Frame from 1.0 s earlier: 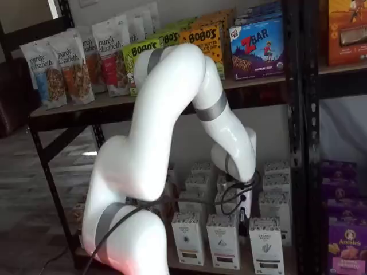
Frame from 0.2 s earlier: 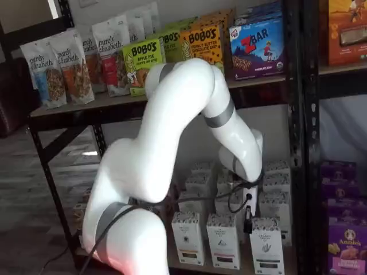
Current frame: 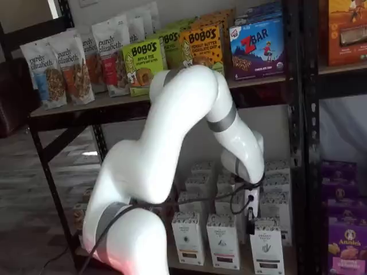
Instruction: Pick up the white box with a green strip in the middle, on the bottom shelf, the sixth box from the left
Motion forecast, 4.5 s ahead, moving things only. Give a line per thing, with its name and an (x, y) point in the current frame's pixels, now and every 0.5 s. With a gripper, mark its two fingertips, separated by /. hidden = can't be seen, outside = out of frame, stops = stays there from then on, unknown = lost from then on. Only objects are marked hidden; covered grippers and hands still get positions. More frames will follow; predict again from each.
white box with green strip: (267, 247) (267, 247) (267, 248) (267, 248) (267, 249) (266, 252) (263, 256) (260, 257) (251, 257) (243, 256)
gripper: (251, 230)/(252, 211) (252, 233)/(253, 214) (256, 236)/(257, 218) (256, 236)/(257, 220) (255, 236)/(256, 222) (254, 238)/(254, 224) (250, 241)/(251, 228) (248, 242)/(249, 229) (241, 243)/(242, 230) (229, 242)/(231, 228)

